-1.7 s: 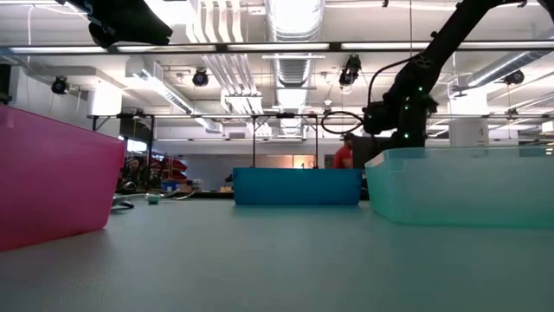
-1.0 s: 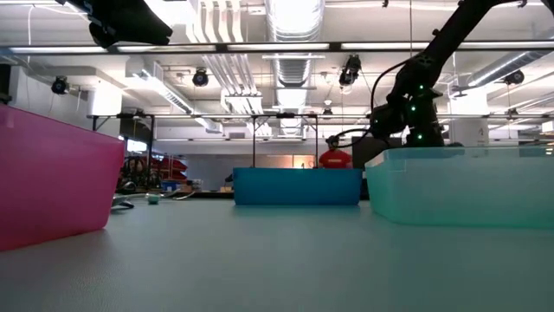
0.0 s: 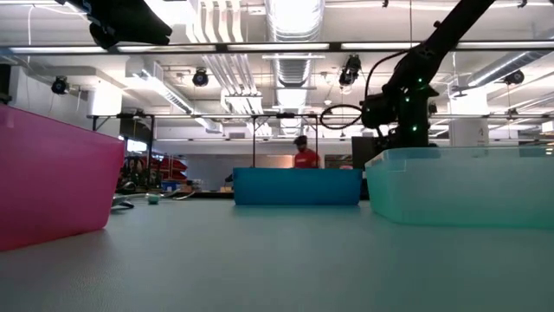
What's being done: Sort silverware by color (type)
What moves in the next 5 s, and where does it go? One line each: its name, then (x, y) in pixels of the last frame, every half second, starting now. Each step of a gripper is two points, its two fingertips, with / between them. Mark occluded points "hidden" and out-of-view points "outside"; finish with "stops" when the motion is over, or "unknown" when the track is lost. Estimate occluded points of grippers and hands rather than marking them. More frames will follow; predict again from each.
black spoon: hidden hidden hidden hidden (317, 133) (286, 96) (276, 75) (275, 73) (264, 79) (196, 72) (43, 36)
robot's left gripper: (169, 41)/(171, 33) (168, 41)/(170, 33) (169, 42)/(171, 34) (186, 59)/(189, 53) (219, 63)/(226, 59) (247, 44)/(257, 39) (253, 29)/(263, 23) (262, 20)/(262, 20) (260, 21)/(260, 21) (257, 9)/(257, 9) (80, 30)/(80, 30)
robot's right gripper: (415, 196)/(413, 194) (423, 217)/(420, 216) (426, 219)/(426, 219) (382, 173)/(382, 173) (315, 134)/(315, 134) (271, 72)/(271, 72) (265, 52)/(265, 52) (264, 48)/(264, 48) (289, 52)/(288, 53) (342, 85)/(343, 89) (364, 149)/(365, 150)

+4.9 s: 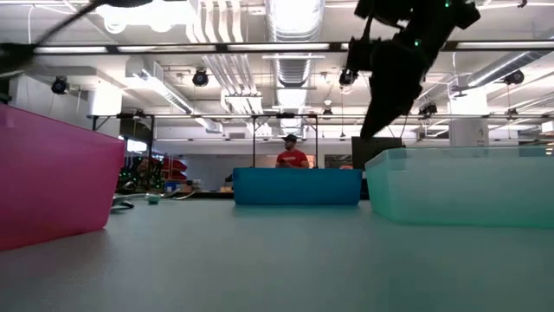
robot's left gripper: (137, 3)/(137, 3) outside (19, 99)/(4, 87) (65, 128)/(63, 126) (47, 170)/(36, 167) (57, 196)/(59, 196) (73, 204)/(78, 203) (66, 195)/(73, 193) (53, 212)/(60, 213) (70, 206)/(71, 206) (133, 151)/(135, 150)
robot's right gripper: (363, 135)/(363, 136) (364, 156)/(365, 156) (363, 149)/(363, 150) stops

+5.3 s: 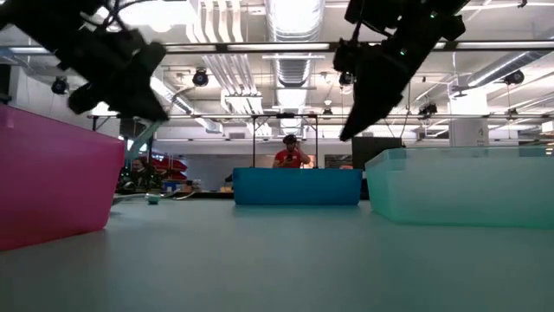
teal-handled spoon: (156, 127) (207, 43) (238, 21) (265, 12) (272, 13) (280, 14) (282, 28) (302, 61) (350, 106) (379, 133) hidden
robot's left gripper: (163, 121)/(164, 120) (213, 38)/(214, 35) (238, 13)/(239, 10) (265, 1)/outside (268, 6)/(269, 3) (280, 6)/(282, 2) (279, 15)/(283, 8) (226, 85)/(232, 80) (112, 153)/(115, 152) (135, 162)/(141, 164) (132, 170)/(139, 172)
robot's right gripper: (344, 141)/(345, 142) (275, 49)/(277, 57) (270, 29)/(274, 48) (270, 30)/(274, 48) (269, 24)/(273, 41) (267, 17)/(270, 32) (271, 35)/(272, 37) (301, 79)/(302, 80) (368, 126)/(369, 127) (399, 152)/(401, 153) (399, 151)/(402, 154)

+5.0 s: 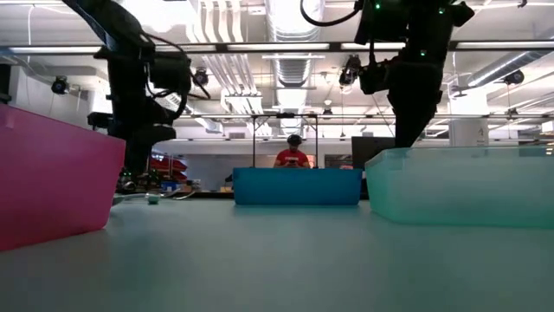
gray-handled fork: (147, 196) (147, 196) (147, 196) (160, 175) (219, 110) (267, 63) (282, 49) (295, 71) (309, 101) hidden hidden
robot's left gripper: (132, 170)/(139, 172) (131, 193)/(135, 197) (130, 204)/(134, 207) (140, 187)/(141, 187) (222, 116)/(223, 115) (273, 55)/(273, 53) (287, 46)/(288, 44) (287, 46)/(288, 43) (280, 74)/(283, 66) (237, 137)/(242, 133) (166, 169)/(172, 170)
robot's right gripper: (399, 151)/(402, 154) (400, 152)/(402, 154) (400, 152)/(400, 154) (399, 152)/(401, 154) (295, 92)/(300, 99) (276, 71)/(283, 84) (273, 65)/(280, 77) (275, 66)/(276, 68) (295, 96)/(297, 97) (318, 168)/(319, 168) (314, 157)/(323, 156)

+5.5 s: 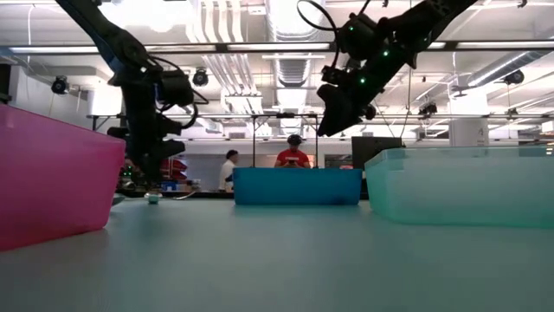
dark metal spoon: (166, 197) (165, 197) (163, 197) (162, 195) (169, 180) (192, 146) hidden hidden hidden hidden hidden
robot's left gripper: (149, 176)/(154, 178) (136, 191)/(141, 193) (137, 200)/(142, 202) (137, 204)/(137, 204) (153, 181)/(153, 181) (174, 137)/(174, 137) (41, 57)/(41, 57) outside outside outside outside

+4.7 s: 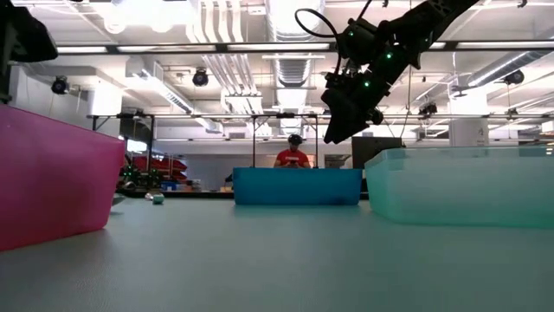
teal-handled fork: (100, 206) (100, 206) (100, 206) (100, 206) (100, 206) (100, 206) (120, 194) (153, 173) (195, 133) (233, 88) (252, 59)
robot's left gripper: outside outside (60, 126)/(57, 121) (55, 176)/(57, 179) (63, 195)/(63, 200) (54, 209)/(51, 215) (61, 212)/(61, 213) (148, 185)/(148, 185) (200, 132)/(201, 132) (243, 78)/(244, 76) (258, 50)/(259, 48)
robot's right gripper: (327, 141)/(335, 142) (327, 141)/(335, 142) (327, 141)/(335, 142) (327, 141)/(335, 142) (327, 141)/(335, 142) (327, 141)/(335, 142) (327, 141)/(335, 142) (327, 141)/(335, 142) (327, 141)/(335, 142) (325, 140)/(334, 141) (312, 129)/(323, 134)

